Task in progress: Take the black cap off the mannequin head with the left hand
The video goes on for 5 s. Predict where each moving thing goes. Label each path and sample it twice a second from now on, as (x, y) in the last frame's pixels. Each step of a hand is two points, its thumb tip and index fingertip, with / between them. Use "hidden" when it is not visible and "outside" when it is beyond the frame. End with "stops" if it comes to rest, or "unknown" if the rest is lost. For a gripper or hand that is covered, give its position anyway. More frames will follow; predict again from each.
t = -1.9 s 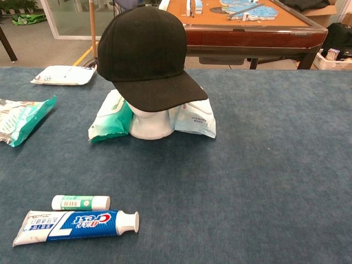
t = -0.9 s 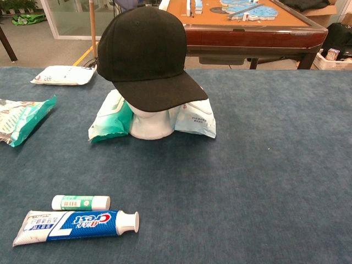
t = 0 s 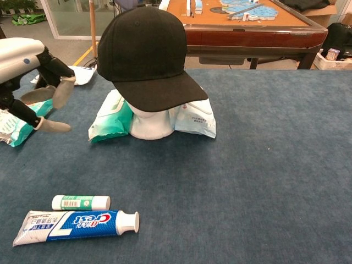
black baseball cap: (148, 58) (148, 58) (148, 58) (148, 58) (148, 58) (148, 58) (148, 58) (150, 58) (151, 56) (150, 49) (151, 47)
left robot hand: (70, 129)/(57, 107) (96, 124)/(84, 103) (110, 123)/(83, 101) (124, 125)/(97, 102) (133, 128)/(108, 105) (141, 120)/(115, 99) (151, 118)/(125, 96) (157, 120)/(133, 99) (158, 115)/(131, 94) (152, 99)/(125, 80) (147, 93)/(139, 67)

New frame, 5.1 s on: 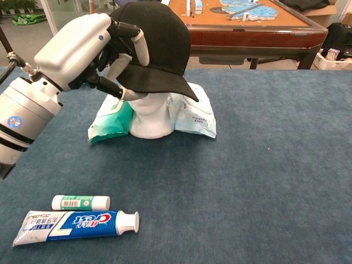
left robot hand: (147, 94)/(145, 64) (148, 95)/(147, 64) (149, 96)/(141, 73) (151, 97)/(143, 73) (150, 100)/(139, 81) (147, 99)/(137, 82) (147, 99)/(141, 77) (145, 99)/(152, 65) (145, 95)/(147, 74) (143, 92)/(143, 79) (130, 90)/(131, 79)

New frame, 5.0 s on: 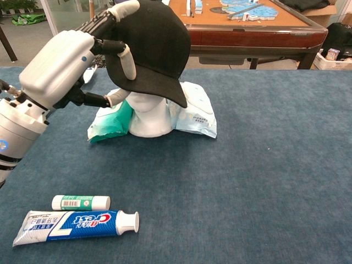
black baseball cap: (149, 47) (142, 49) (137, 48) (138, 47) (141, 43) (142, 40) (141, 38) (142, 37) (144, 34) (141, 30) (141, 28)
left robot hand: (130, 90)/(131, 79) (111, 82)/(114, 71) (96, 73)/(99, 61) (96, 61)/(98, 51) (101, 49)/(101, 40) (103, 43)/(103, 35) (101, 38)/(101, 30) (103, 25)/(103, 17) (109, 13)/(107, 3) (109, 0)/(106, 0) outside

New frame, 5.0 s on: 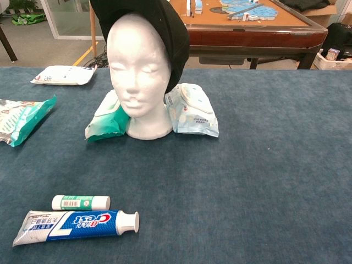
black baseball cap: (141, 28) (141, 28) (138, 26) (125, 25) (92, 26) (49, 43) (30, 52) (18, 67) (15, 62) (21, 48) (14, 84)

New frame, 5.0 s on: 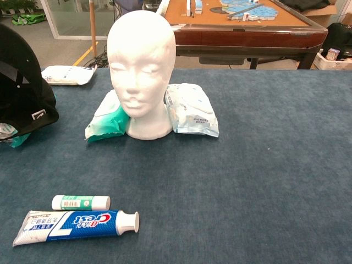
black baseball cap: (14, 84) (13, 99) (13, 121) (10, 130) (7, 144) (4, 160) (2, 166) (2, 167) (1, 168) hidden hidden

